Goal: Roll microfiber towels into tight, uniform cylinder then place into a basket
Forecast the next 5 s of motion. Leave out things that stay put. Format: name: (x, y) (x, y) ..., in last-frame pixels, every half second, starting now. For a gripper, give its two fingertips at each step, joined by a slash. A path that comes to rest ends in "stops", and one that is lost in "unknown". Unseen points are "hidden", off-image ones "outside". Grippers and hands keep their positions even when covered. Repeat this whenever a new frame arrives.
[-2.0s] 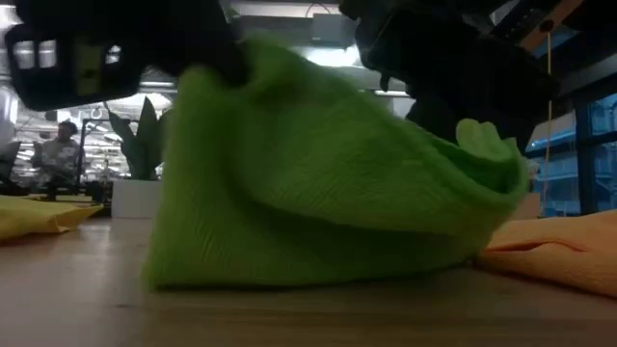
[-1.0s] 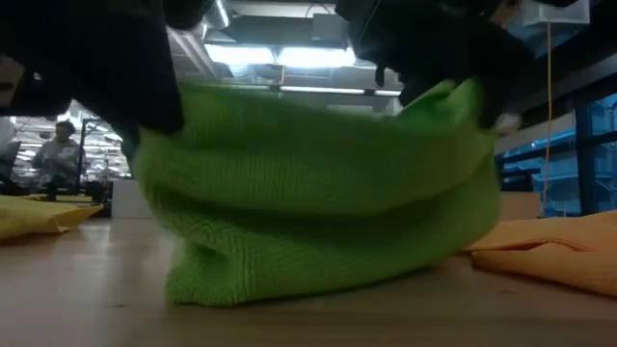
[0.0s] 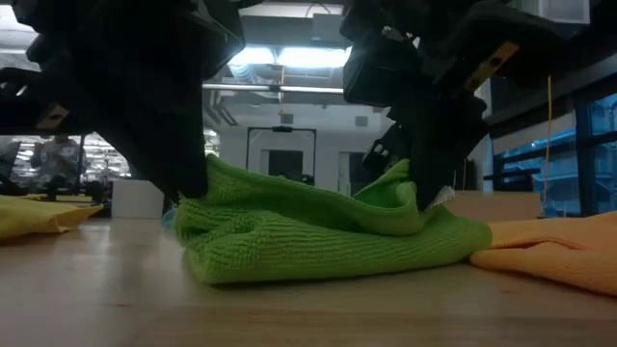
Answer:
green microfiber towel: (318, 227) (322, 229) (325, 231) (317, 230) (314, 232) (316, 240) (316, 240) (316, 240) (311, 242) (314, 240) (316, 239)
robot's left gripper: (189, 193)/(189, 193) (218, 195)/(218, 195) (220, 205)/(230, 200) (196, 215)/(216, 207) (186, 114)/(200, 102) (236, 67)/(239, 38) (261, 188)/(262, 180) (274, 189)/(275, 185) (264, 255)/(263, 260) (238, 268)/(235, 277) (222, 278)/(221, 278)
robot's right gripper: (416, 204)/(415, 205) (415, 205)/(414, 206) (417, 199)/(403, 209) (377, 195)/(370, 208) (358, 174)/(353, 185) (496, 178)/(461, 187) (497, 207)/(458, 210) (472, 218)/(435, 215) (447, 259)/(414, 251) (445, 259)/(413, 251) (428, 254)/(425, 253)

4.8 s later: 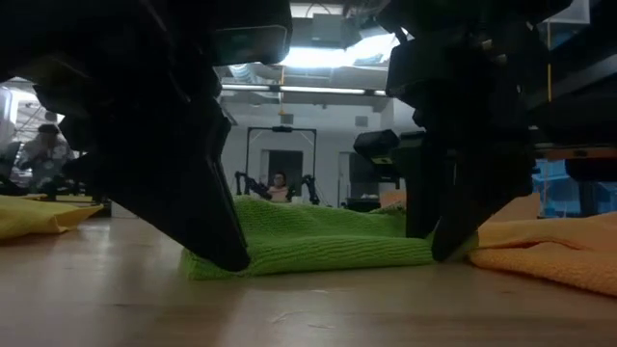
green microfiber towel: (316, 239) (316, 239) (323, 224) (327, 211) (322, 208) (318, 204) (320, 229) (318, 234) (315, 237) stops
robot's left gripper: (226, 273)/(224, 277) (197, 261)/(197, 261) (235, 183)/(235, 183) (250, 190)/(250, 190) (216, 176)/(216, 176) (225, 185)/(225, 185) (200, 243)/(200, 243) (202, 251)/(202, 251) (194, 254)/(204, 251) (201, 176)/(207, 164) (190, 195)/(192, 192)
robot's right gripper: (437, 257)/(417, 253) (444, 239)/(442, 239) (442, 212)/(442, 212) (421, 184)/(420, 185) (422, 162)/(422, 162) (399, 172)/(399, 172) (423, 217)/(423, 218) (422, 226)/(416, 232) (432, 214)/(414, 236) (451, 139)/(424, 173) (427, 171)/(402, 186)

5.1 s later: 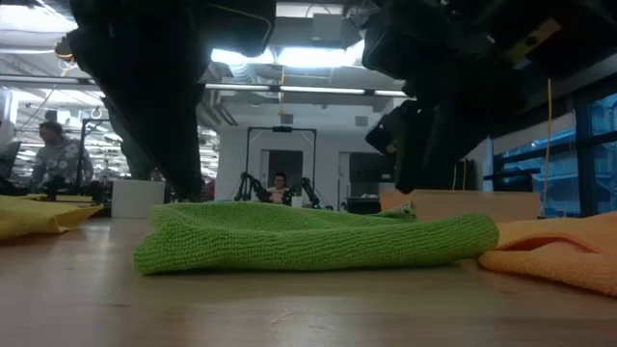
green microfiber towel: (312, 238) (312, 238) (312, 238) (312, 239) (312, 239) (312, 240) (312, 241) (311, 243) (301, 236) (289, 219) (291, 217)
robot's left gripper: (190, 192)/(191, 188) (201, 186)/(201, 181) (204, 181)/(205, 173) (234, 167)/(229, 156) (207, 203)/(188, 206) (191, 209)/(170, 219) (177, 258)/(154, 275) (156, 269)/(154, 271) (143, 232)/(143, 232) (172, 158)/(172, 158) (178, 158)/(178, 158)
robot's right gripper: (430, 171)/(405, 186) (434, 156)/(407, 176) (459, 153)/(427, 175) (452, 168)/(421, 183) (471, 220)/(436, 219) (486, 224)/(446, 221) (501, 260)/(458, 253) (476, 253)/(469, 252) (486, 232)/(482, 232) (475, 209)/(470, 209) (496, 209)/(468, 210)

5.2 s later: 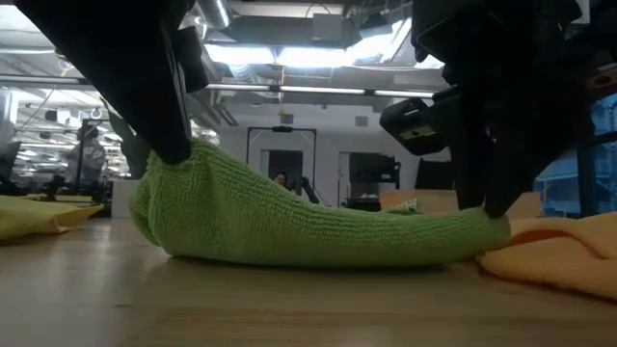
orange microfiber towel: (554, 252) (554, 252) (555, 252) (556, 253) (554, 253) (545, 252) (536, 252) stops
robot's left gripper: (178, 158)/(178, 158) (180, 158)/(180, 158) (201, 163)/(201, 163) (192, 163)/(192, 163) (174, 171)/(174, 171) (176, 179)/(176, 179) (176, 183)/(176, 183) (192, 198)/(192, 198) (197, 208)/(197, 208) (192, 209)/(202, 211) (191, 209)/(204, 212)
robot's right gripper: (492, 209)/(471, 210) (498, 208)/(466, 210) (529, 242)/(473, 243) (490, 242)/(462, 241) (477, 238)/(475, 238) (416, 195)/(416, 195) (372, 192)/(372, 192) (381, 212)/(381, 212) stops

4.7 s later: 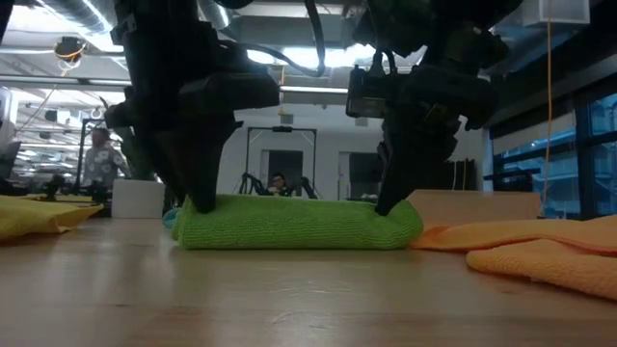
robot's left gripper: (191, 209)/(204, 212) (191, 209)/(203, 212) (178, 164)/(189, 164) (262, 134)/(268, 129) (260, 212)/(264, 217) (264, 221)/(267, 226) (263, 221)/(266, 226) (266, 221)/(270, 225) (269, 213)/(272, 217) (247, 182)/(244, 186) (220, 221)/(217, 230)
robot's right gripper: (381, 213)/(380, 214) (382, 211)/(379, 214) (383, 212)/(379, 216) (379, 211)/(376, 215) (378, 211)/(375, 214) (378, 172)/(372, 182) (411, 193)/(384, 191) (413, 240)/(386, 229) (403, 245)/(384, 235) (394, 240)/(390, 238) (395, 240)/(392, 239)

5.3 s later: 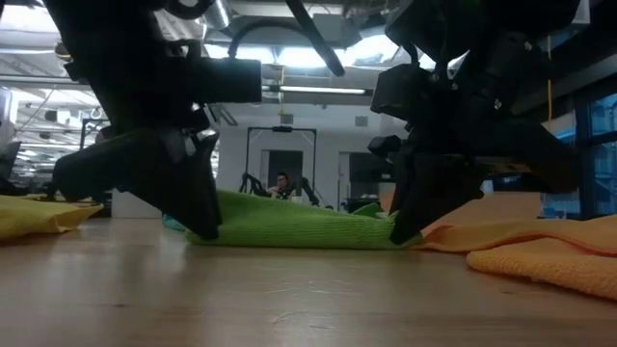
green microfiber towel: (298, 224) (300, 225) (302, 227) (310, 215) (317, 211) (321, 207) (319, 209) (320, 224) stops
orange microfiber towel: (537, 252) (537, 252) (538, 252) (539, 251) (537, 247) (534, 239) (538, 238) (535, 243) stops
robot's left gripper: (215, 226)/(211, 236) (214, 242)/(210, 253) (195, 243)/(195, 243) (214, 187)/(214, 187) (238, 187)/(238, 187) (229, 179)/(229, 179) (221, 181)/(221, 181) (230, 212)/(230, 212) (232, 213)/(232, 213) (241, 213)/(241, 213) (241, 213)/(244, 212)
robot's right gripper: (395, 240)/(393, 239) (397, 241)/(395, 240) (404, 242)/(402, 242) (410, 208)/(409, 209) (398, 205)/(399, 207) (394, 169)/(395, 171) (419, 186)/(420, 188) (413, 216)/(414, 218) (416, 216)/(417, 218) (415, 213)/(417, 215) (403, 212)/(409, 220)

